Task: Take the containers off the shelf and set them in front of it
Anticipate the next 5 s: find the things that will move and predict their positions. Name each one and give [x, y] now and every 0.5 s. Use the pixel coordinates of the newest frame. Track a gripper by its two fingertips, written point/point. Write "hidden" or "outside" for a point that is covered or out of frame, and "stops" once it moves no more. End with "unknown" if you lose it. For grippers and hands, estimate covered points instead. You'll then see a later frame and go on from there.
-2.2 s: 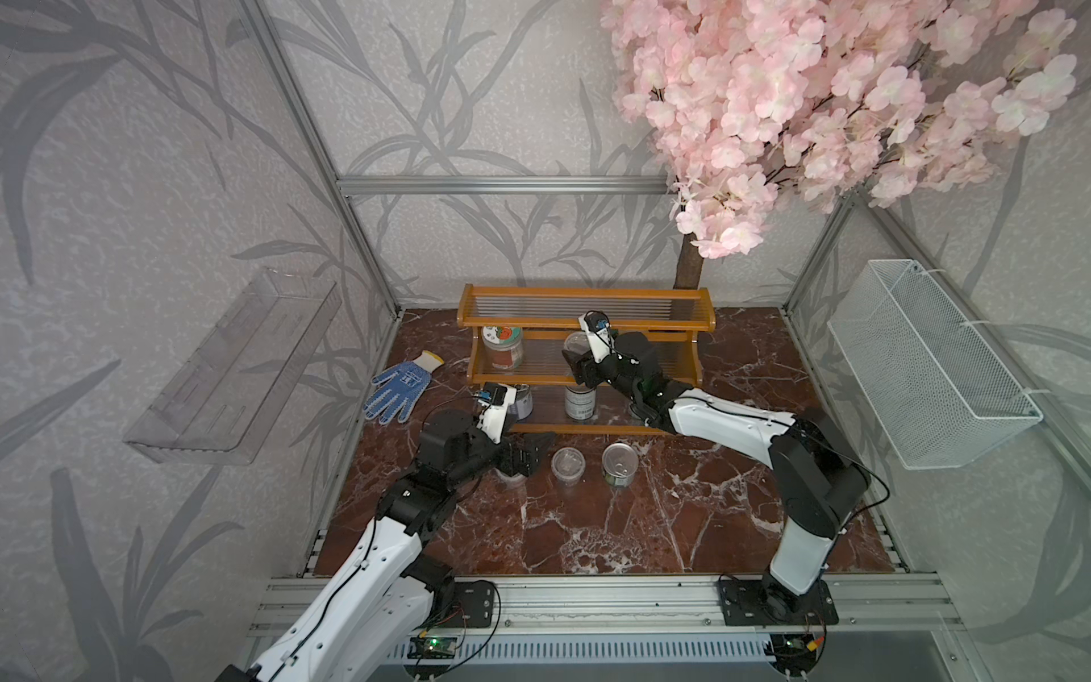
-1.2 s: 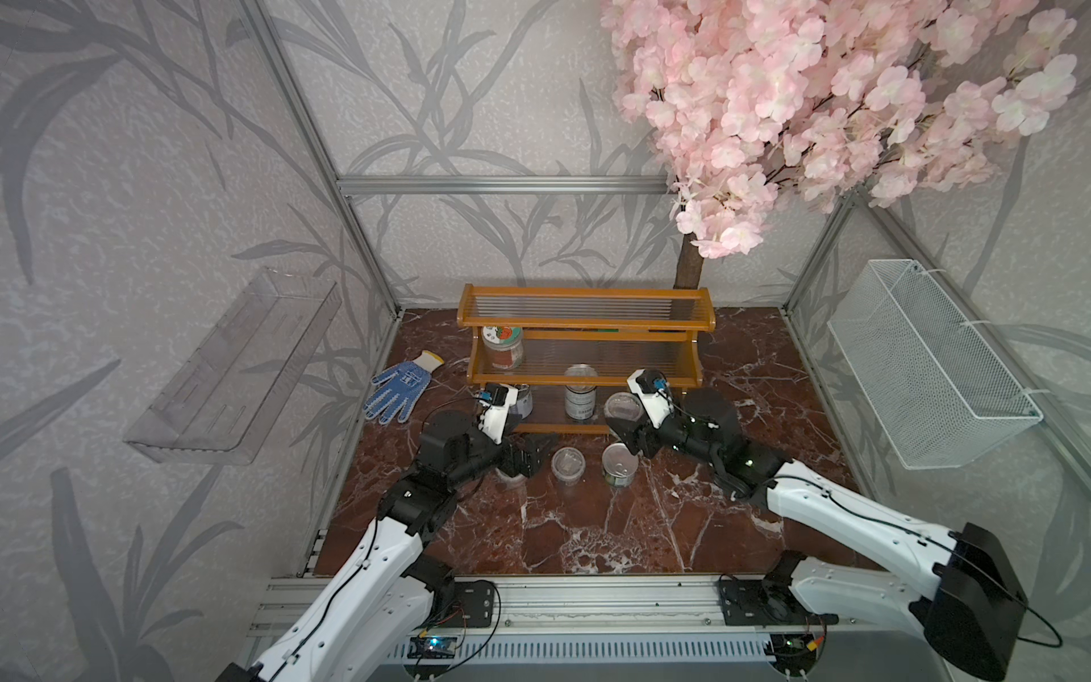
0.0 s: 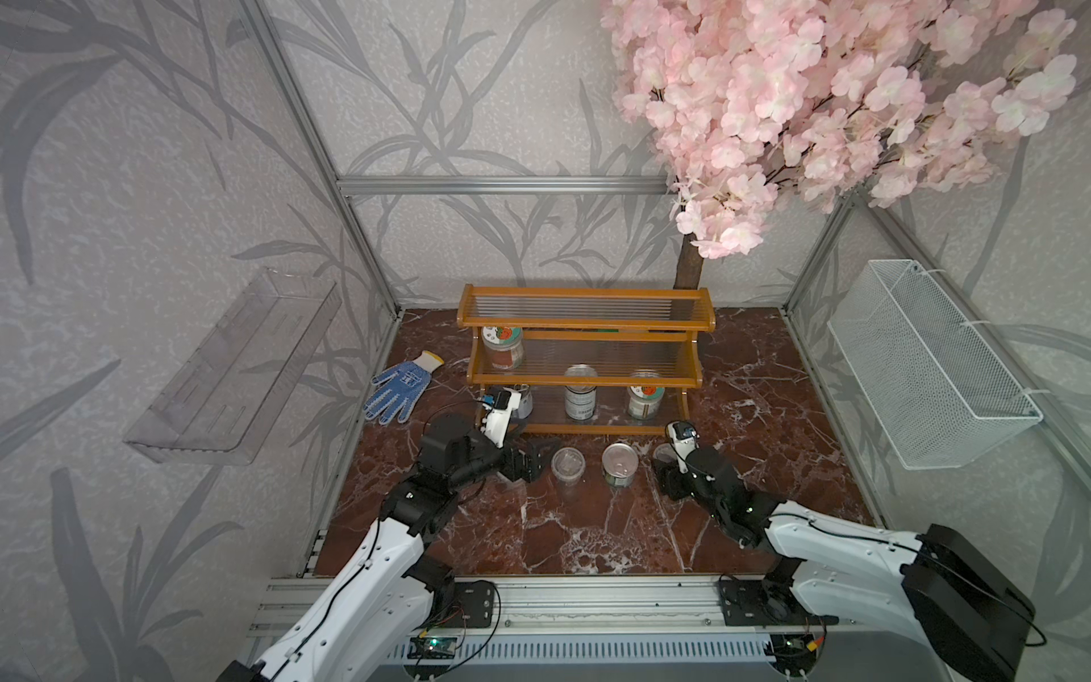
robot's left gripper: [526, 423]/[559, 442] [526, 423]/[559, 442] [526, 425]/[559, 442] [502, 396]/[543, 408] [481, 356]/[526, 359] [481, 337]/[524, 337] [487, 335]/[522, 335] [487, 338]/[522, 339] [489, 345]/[525, 347] [490, 343]/[531, 346] [495, 335]/[532, 338]
robot's right gripper: [652, 461]/[682, 451] [651, 462]/[684, 450] [652, 453]/[691, 441] [642, 426]/[680, 406] [626, 414]/[657, 385] stops

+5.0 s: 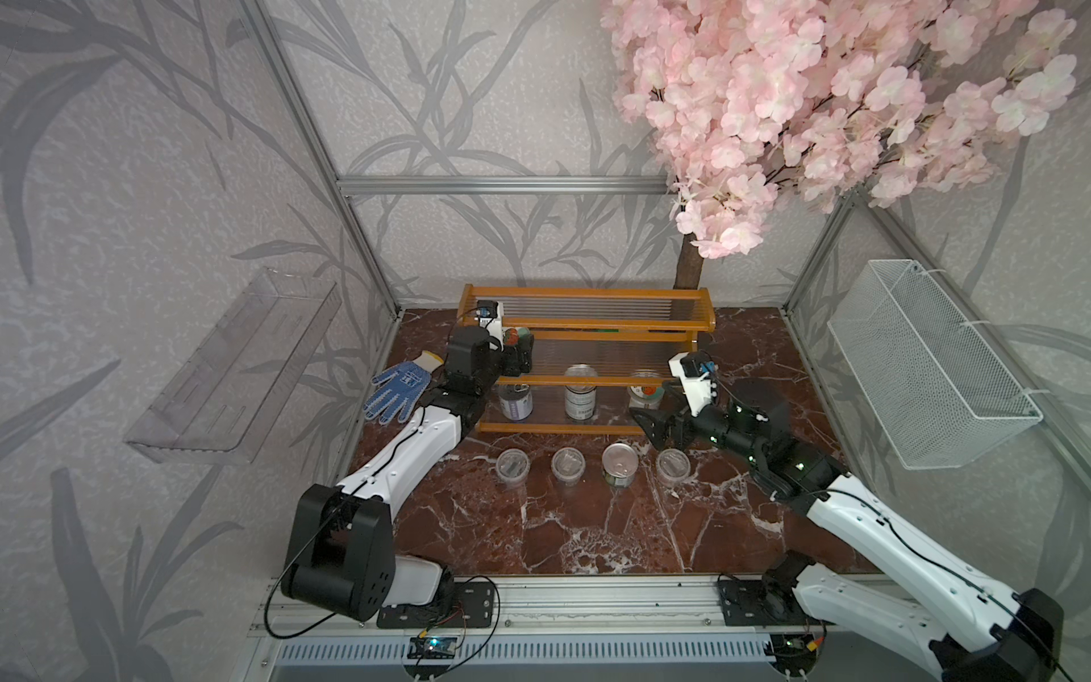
jar with tomato-picture lid: [511, 348] [506, 350] [530, 423] [531, 471] [521, 494] [514, 505] [511, 506] stops
robot's left gripper: [495, 335]/[532, 338] [489, 339]/[527, 342] [512, 408]/[551, 416] [512, 464]/[553, 470] [498, 485]/[539, 487] [490, 489]/[531, 488] [488, 494]/[529, 492] [481, 499]/[527, 496] [477, 483]/[526, 478] [474, 467]/[520, 462] [484, 481]/[523, 478]

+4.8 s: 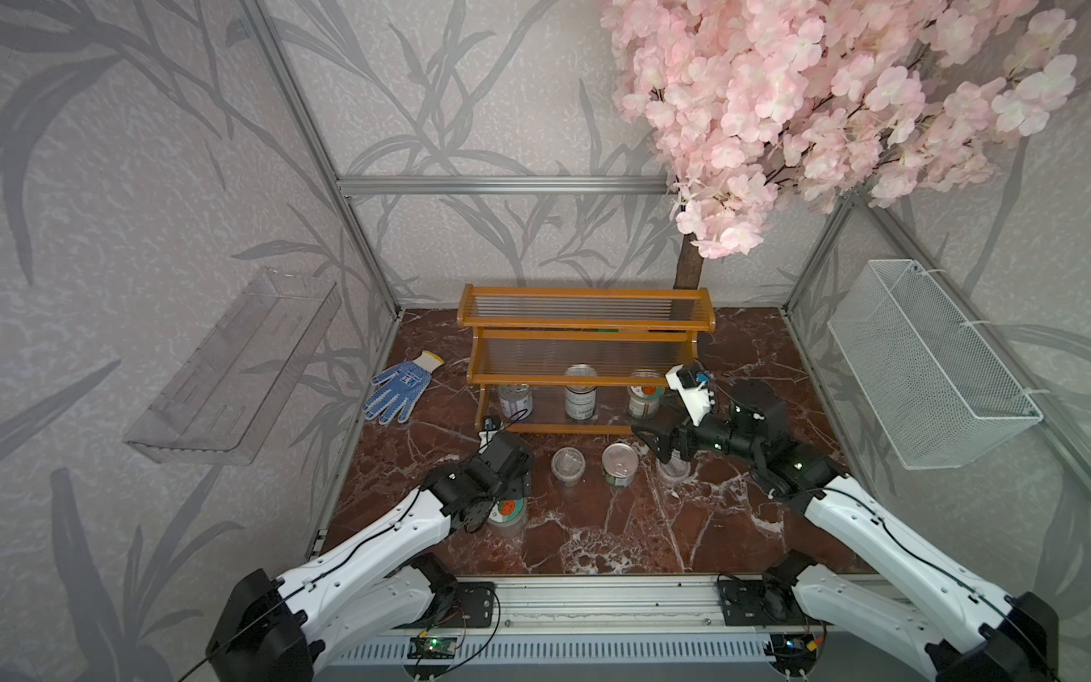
bluish-grey tin can: [515, 397] [515, 397] [515, 397] [515, 397] [515, 397] [517, 397] [519, 398] [521, 406] [528, 418] [567, 460] [581, 500]
robot's left gripper: [483, 474]/[523, 471] [485, 487]/[521, 483] [481, 489]/[522, 485] [484, 427]/[530, 426] [491, 405]/[532, 407] [497, 396]/[537, 398] [504, 392]/[533, 395] [505, 393]/[533, 398] [504, 413]/[533, 418] [552, 440]/[580, 459] [564, 498]/[590, 523]

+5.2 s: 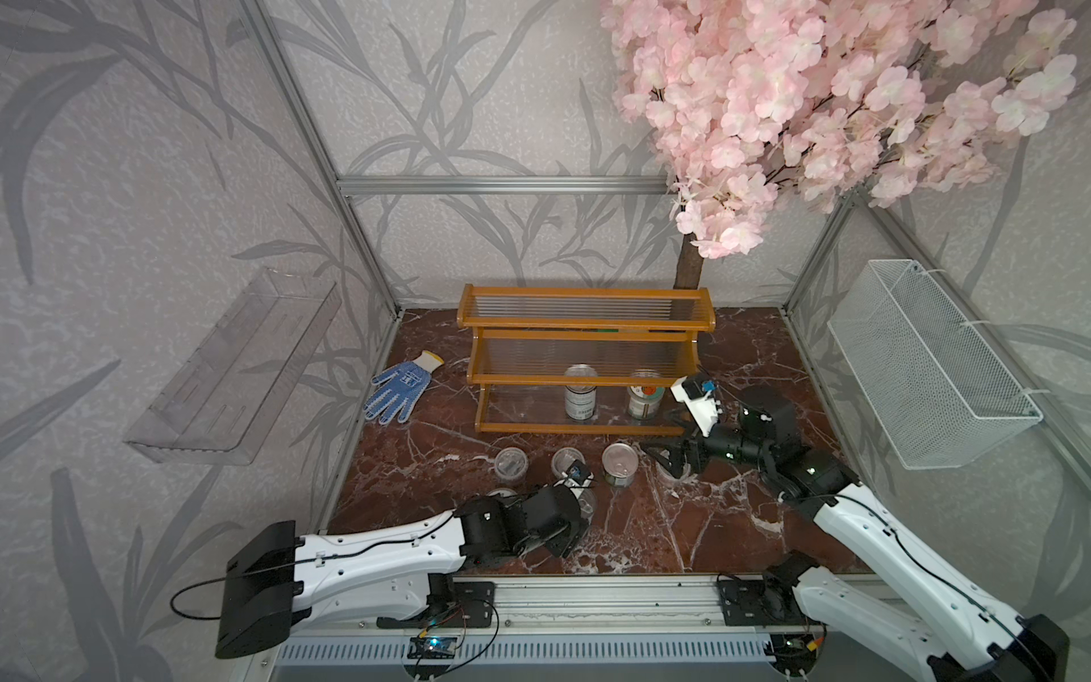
silver can with white label: [580, 392] [580, 392] [580, 392] [580, 392] [580, 392] [580, 392] [582, 394] [583, 399] [584, 404] [587, 411] [592, 418]
robot's left gripper: [559, 499]/[585, 524] [548, 504]/[578, 529] [546, 498]/[580, 525] [553, 432]/[596, 452] [553, 406]/[595, 416] [562, 389]/[602, 396] [567, 388]/[598, 393] [567, 391]/[596, 397] [570, 399]/[598, 407] [568, 409]/[596, 420] [570, 412]/[597, 426]
robot's right gripper: [641, 445]/[664, 416] [640, 446]/[663, 416] [640, 445]/[662, 416] [643, 437]/[668, 408] [650, 427]/[679, 401] stops

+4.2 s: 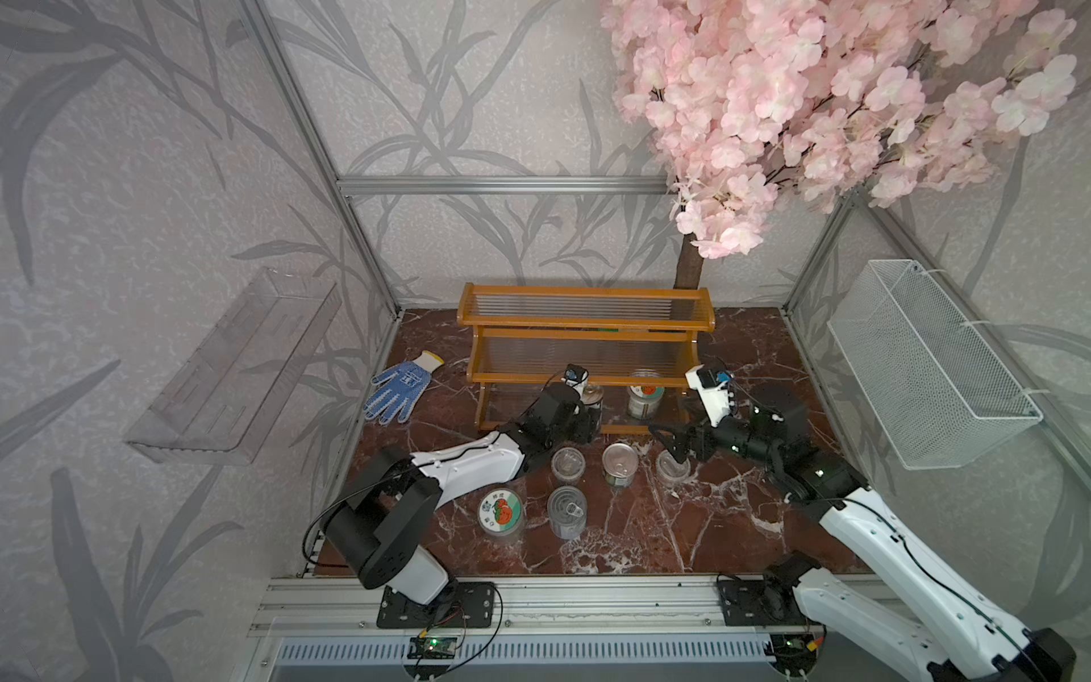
silver can with white label: [585, 406] [589, 414] [593, 422] [604, 442] [641, 515] [634, 514] stops
robot's left gripper: [570, 404]/[598, 413] [568, 410]/[596, 422] [573, 410]/[600, 426] [593, 432]/[617, 459] [624, 498]/[641, 534] [614, 497]/[633, 532] [610, 495]/[632, 532] [603, 495]/[626, 531] [602, 477]/[629, 519] [573, 437]/[607, 470] [563, 429]/[600, 459]
robot's right gripper: [650, 426]/[679, 402] [648, 426]/[676, 402] [646, 426]/[674, 401] [655, 423]/[682, 398] [665, 428]/[692, 402] [665, 426]/[692, 400] [664, 426]/[691, 401] [661, 437]/[687, 413] [648, 432]/[681, 415] [636, 417]/[674, 411] [628, 402]/[666, 398]

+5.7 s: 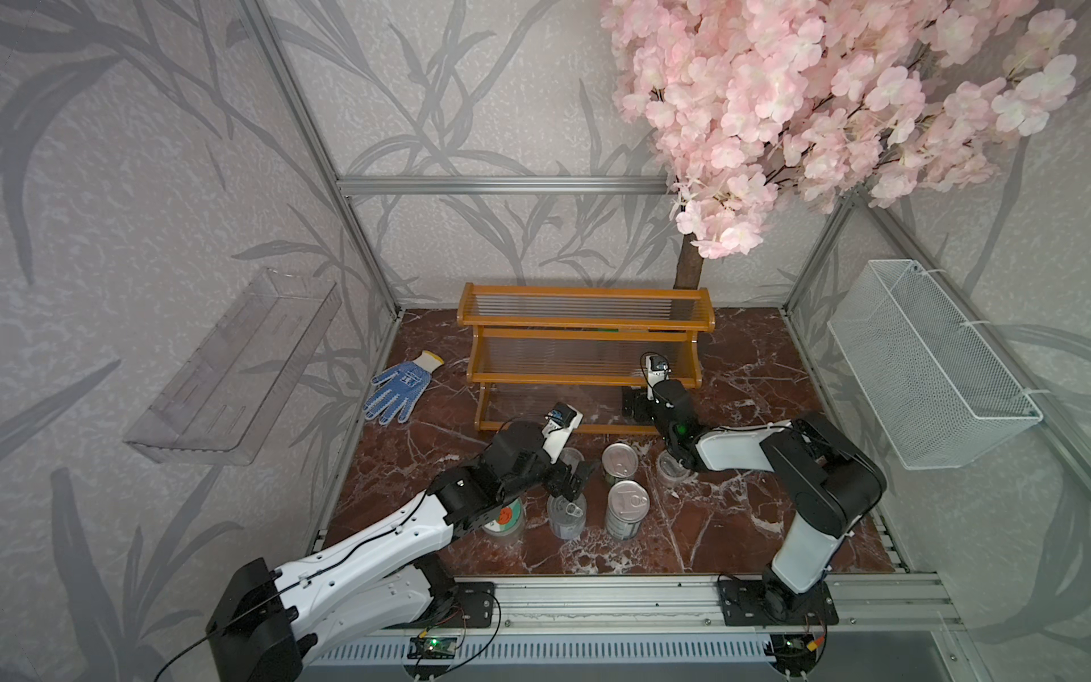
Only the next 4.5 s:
jar with tomato-picture lid: [644, 394] [647, 401] [655, 421] [672, 459] [689, 498] [687, 504] [686, 510] stops
robot's left gripper: [560, 434]/[597, 464] [559, 435]/[596, 464] [560, 435]/[596, 465] [559, 436]/[595, 465] [558, 438]/[594, 467] [555, 438]/[592, 467] [550, 434]/[587, 461] [524, 428]/[566, 450] [411, 424]/[457, 409] [401, 423]/[443, 407]
robot's right gripper: [624, 385]/[662, 381] [626, 393]/[660, 386] [630, 404]/[663, 392] [649, 437]/[682, 418] [667, 500]/[701, 478] [659, 515]/[694, 495] [658, 513]/[697, 493] [667, 486]/[710, 467] [737, 406]/[783, 416] [731, 410]/[772, 420]

